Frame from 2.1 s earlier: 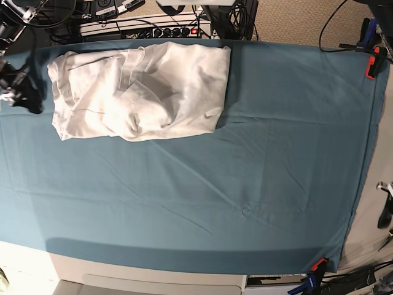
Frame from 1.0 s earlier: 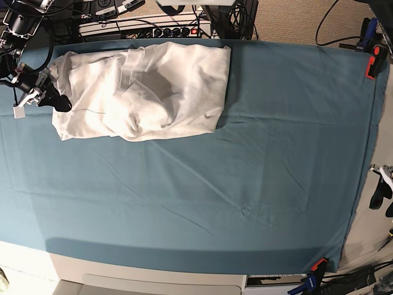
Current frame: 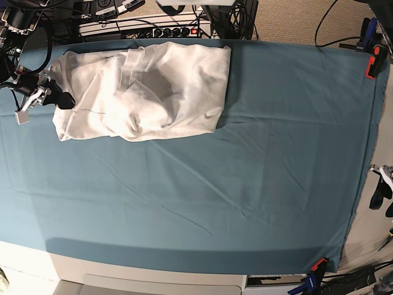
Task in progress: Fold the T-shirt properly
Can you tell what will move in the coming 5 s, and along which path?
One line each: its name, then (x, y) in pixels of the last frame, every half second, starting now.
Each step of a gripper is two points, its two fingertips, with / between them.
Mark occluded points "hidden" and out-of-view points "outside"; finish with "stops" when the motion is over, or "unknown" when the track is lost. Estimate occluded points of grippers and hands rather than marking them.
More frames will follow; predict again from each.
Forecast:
white T-shirt: (142, 92) (142, 92) (158, 93) (165, 93) (172, 94) (177, 95) (180, 95) stops
robot's left gripper: (388, 216)/(374, 209) (388, 216)/(374, 209) outside/(387, 211) outside/(390, 213) outside/(390, 215) outside/(390, 215) outside/(391, 215) outside/(391, 215) outside/(392, 217) outside/(390, 217) (326, 160)/(326, 160)
robot's right gripper: (76, 100)/(73, 99) (75, 100)/(74, 100) (114, 97)/(113, 98) (148, 87)/(146, 88) (179, 95)/(177, 96) (188, 99)/(186, 100) (196, 96)/(195, 97) (214, 91)/(212, 91) (223, 96)/(209, 104) (232, 105)/(218, 120) (154, 139)/(153, 139)

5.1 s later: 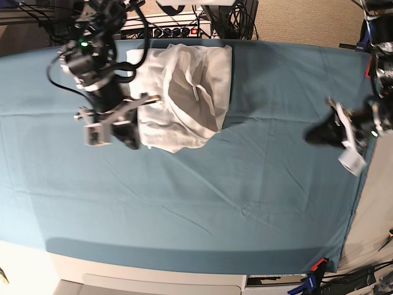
robot's left gripper: (310, 144)/(310, 143) (236, 83)/(236, 82) (229, 79)/(228, 79) (207, 81)/(207, 80) (209, 69)/(209, 69) (209, 70)/(209, 69) (216, 72)/(212, 63) (224, 68)/(216, 56) (230, 70)/(220, 57) (234, 76)/(220, 62) (247, 84)/(231, 70)
robot's right gripper: (142, 139)/(142, 139) (106, 131)/(105, 131) (116, 137)/(115, 137) (156, 137)/(156, 137) (156, 130)/(156, 130) (158, 127)/(158, 127) (157, 150)/(152, 151) (123, 141)/(115, 142) (119, 133)/(109, 134) (154, 127)/(147, 129) (155, 127)/(148, 128)

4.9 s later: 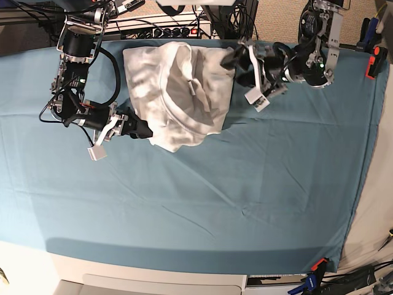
white T-shirt: (180, 94) (180, 93) (179, 93) (182, 95) (185, 96) (192, 96) (195, 104) (201, 112) stops
robot's left gripper: (243, 82)/(228, 68) (243, 73)/(228, 60) (222, 61)/(208, 47) (219, 58)/(218, 56) (232, 85)/(230, 83) (237, 115)/(235, 113) (236, 149)/(234, 148) (214, 157)/(212, 155) (232, 165)/(219, 155) (271, 197)/(270, 197) (299, 177)/(298, 177)
robot's right gripper: (155, 127)/(148, 128) (155, 126)/(148, 128) (155, 126)/(148, 128) (152, 127)/(151, 127) (148, 112)/(147, 113) (151, 84)/(149, 84) (154, 77)/(153, 77) (171, 75)/(170, 75) (163, 76)/(155, 79) (112, 102)/(111, 102) (181, 80)/(181, 80)

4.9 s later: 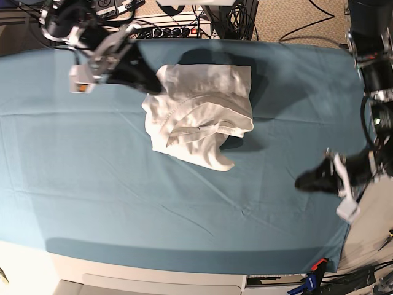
robot's left gripper: (300, 192)/(300, 191) (276, 124)/(275, 124) (256, 115)/(255, 115) (232, 109)/(232, 109) (207, 112)/(206, 112) (209, 128)/(209, 127) (226, 144)/(225, 144) (241, 192)/(241, 191) (365, 193)/(365, 193) (383, 101)/(382, 101) (390, 44)/(390, 44)
robot's right gripper: (163, 84)/(162, 84) (184, 87)/(183, 87) (184, 124)/(184, 124) (181, 133)/(181, 133) (181, 129)/(181, 129) (175, 128)/(175, 128) (142, 129)/(142, 129) (127, 130)/(127, 130) (56, 100)/(56, 100) (36, 47)/(36, 47) (58, 15)/(58, 15)

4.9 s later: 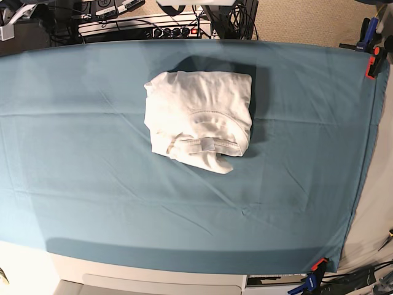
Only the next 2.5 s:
robot's left gripper: (390, 52)/(390, 51) (368, 17)/(367, 17) outside outside (274, 11)/(274, 11) (261, 18)/(261, 18)
robot's right gripper: (57, 18)/(57, 18) (68, 12)/(68, 12) outside outside (129, 16)/(129, 16) (139, 11)/(138, 10)

